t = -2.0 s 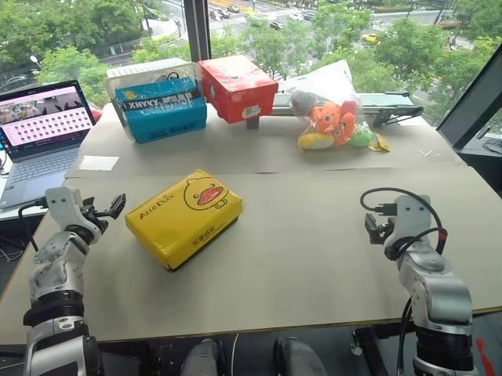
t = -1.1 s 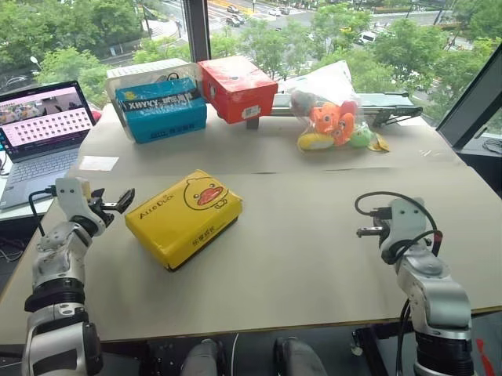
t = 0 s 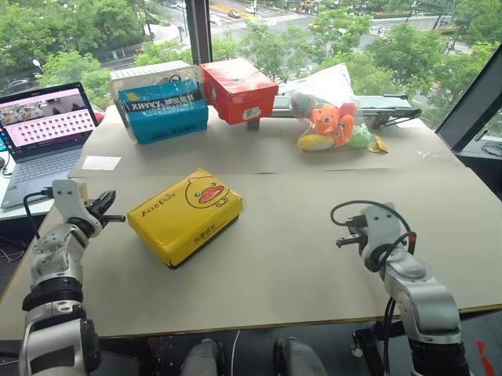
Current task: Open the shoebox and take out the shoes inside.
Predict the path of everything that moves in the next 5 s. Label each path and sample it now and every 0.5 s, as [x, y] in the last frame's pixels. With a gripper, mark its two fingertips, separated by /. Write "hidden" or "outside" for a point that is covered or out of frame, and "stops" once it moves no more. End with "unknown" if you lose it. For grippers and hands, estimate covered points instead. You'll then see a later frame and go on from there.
yellow shoebox: [185, 219] [191, 219] [219, 222] [242, 229] [252, 232] [254, 233] [255, 233] [254, 231] [245, 222] [225, 221] [206, 220]
left gripper: [112, 190]/[115, 191] [141, 216]/[143, 219] [180, 240]/[180, 244] [206, 254]/[206, 257] [205, 259]/[205, 261] [179, 257]/[179, 259] [157, 253]/[157, 256] [154, 254]/[154, 256] [158, 249]/[158, 251] [130, 237]/[130, 240] [102, 226]/[102, 228]
right gripper: [346, 222]/[348, 219] [262, 258]/[263, 256] [256, 233]/[257, 230] [278, 233]/[280, 231] [293, 234]/[294, 232] [306, 232]/[307, 230] [308, 235]/[309, 233] [290, 241]/[291, 239] [268, 221]/[268, 219] [223, 218]/[223, 215] [178, 215]/[179, 212]

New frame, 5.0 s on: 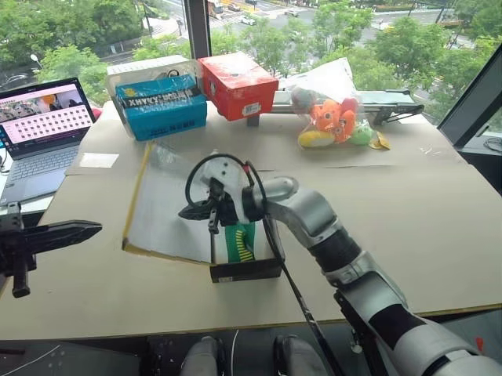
yellow shoebox: [206, 220] [206, 232] [202, 232] [202, 232] [202, 232] [202, 232] [202, 232] [202, 232] [207, 243] [209, 254] [202, 251]
green child's shoe: [229, 234] [229, 234] [229, 234] [229, 234] [229, 234] [229, 234] [229, 234] [229, 234] [230, 240] [231, 245] [224, 240]
left gripper: [102, 226]/[102, 228] [111, 222]/[111, 224] [140, 227]/[140, 230] [157, 232]/[157, 234] [162, 229]/[162, 231] [165, 226]/[165, 229] [166, 226]/[166, 228] [167, 224]/[167, 226] stops
right gripper: [178, 215]/[179, 212] [180, 231]/[180, 229] [198, 168]/[199, 165] [236, 211]/[246, 192] [244, 228]/[255, 205] [248, 237]/[256, 215] [249, 233]/[258, 211] [241, 240]/[253, 220] [258, 233]/[260, 228] [259, 228]/[260, 223] [254, 216]/[255, 212]

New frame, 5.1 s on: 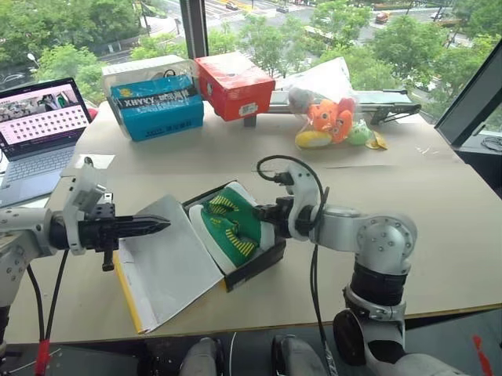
yellow shoebox: [200, 251] [210, 239] [214, 237] [224, 231] [225, 227] stops
green child's shoe: [245, 216] [252, 204] [256, 200] [268, 190] [295, 181] [330, 190] [341, 203] stops
green child's shoe: [222, 239] [228, 225] [231, 223] [238, 220] [243, 224] stops
left gripper: [170, 222]/[170, 224] [170, 222]/[170, 224] [171, 222]/[171, 224] [172, 222]/[172, 224] [174, 223]/[174, 225] [176, 221]/[176, 223] [177, 220]/[177, 222] [178, 219]/[178, 221] [180, 220]/[180, 222] [181, 222]/[181, 224] [181, 224]/[181, 226]
right gripper: [253, 213]/[254, 209] [262, 201]/[263, 198] [267, 198]/[269, 195] [279, 189]/[281, 186] [306, 184]/[309, 181] [340, 191]/[342, 187] [348, 204]/[350, 200] [365, 172]/[381, 167] [287, 189]/[302, 183] [243, 217]/[254, 207] [243, 229]/[252, 216]

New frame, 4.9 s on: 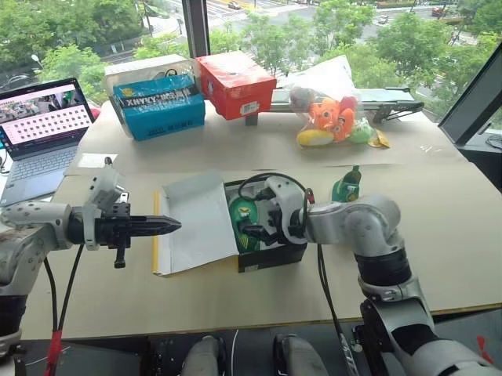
yellow shoebox: [226, 226] [229, 226] [231, 224] [233, 221] [231, 239] stops
green child's shoe: [243, 225] [247, 223] [250, 221] [252, 214] [250, 216] [272, 183] [383, 149] [376, 199] [373, 208] stops
left gripper: [181, 224]/[181, 226] [182, 224]/[182, 226] [182, 222]/[182, 225] [181, 220]/[181, 222] [181, 220]/[181, 223] [181, 221]/[181, 223] [183, 222]/[183, 225] [185, 221]/[185, 223] [184, 222]/[184, 225] [185, 222]/[185, 225] [153, 190]/[155, 192]
right gripper: [242, 230]/[253, 215] [246, 225]/[252, 218] [251, 220]/[252, 217] [255, 214]/[256, 211] [256, 215]/[257, 211] [276, 178]/[278, 175] [386, 150]/[388, 146] [381, 194]/[383, 191] [377, 201]/[387, 195] [391, 187]/[406, 183] [341, 200]/[359, 192]

